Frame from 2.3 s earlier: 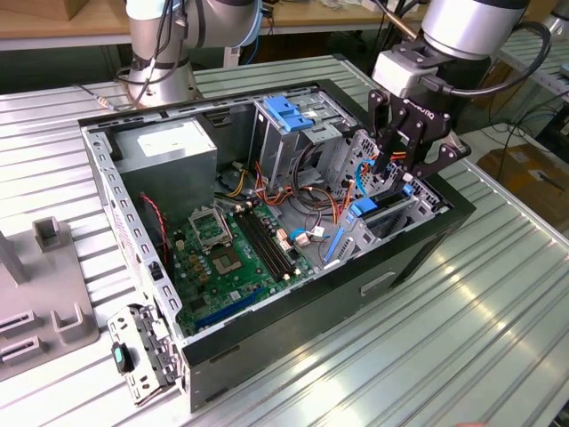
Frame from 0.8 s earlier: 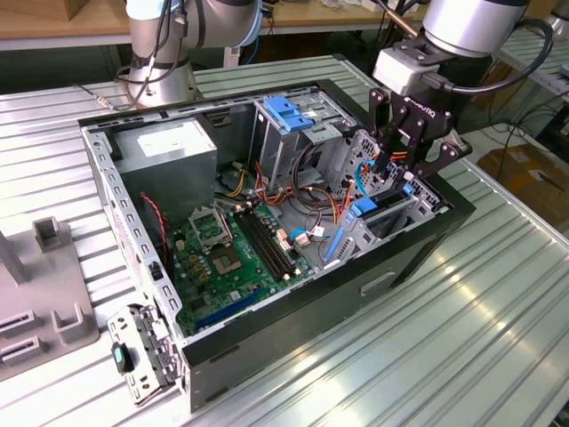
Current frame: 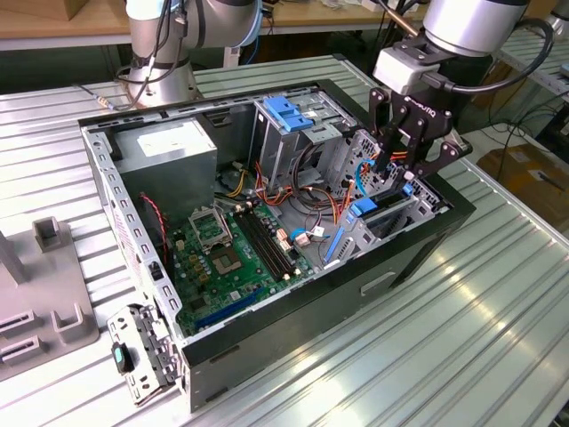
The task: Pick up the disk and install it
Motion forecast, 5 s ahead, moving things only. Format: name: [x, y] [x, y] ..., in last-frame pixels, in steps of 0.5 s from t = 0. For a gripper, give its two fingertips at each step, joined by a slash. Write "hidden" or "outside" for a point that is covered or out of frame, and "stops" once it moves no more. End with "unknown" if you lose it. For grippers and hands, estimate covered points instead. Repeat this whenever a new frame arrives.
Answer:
gripper: [382, 168]/[400, 184] [384, 167]/[402, 182] [387, 165]/[405, 180] stops

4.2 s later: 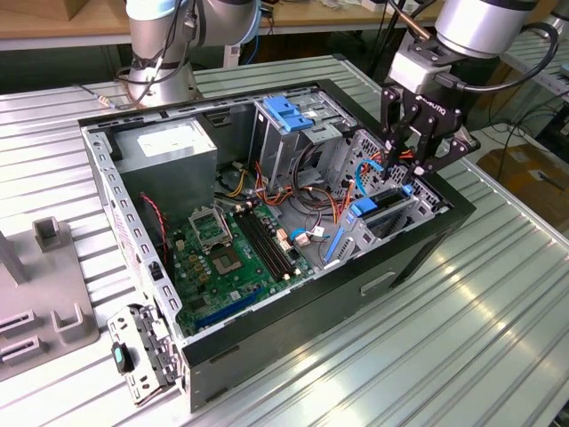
gripper: [392, 164]/[409, 179] [390, 163]/[407, 178] [389, 163]/[405, 177] [388, 163]/[404, 178] [387, 164]/[404, 178] [387, 164]/[404, 179] [387, 164]/[403, 179] [386, 164]/[403, 179] [387, 164]/[403, 179] [393, 171]/[396, 173] [394, 172]/[395, 172]

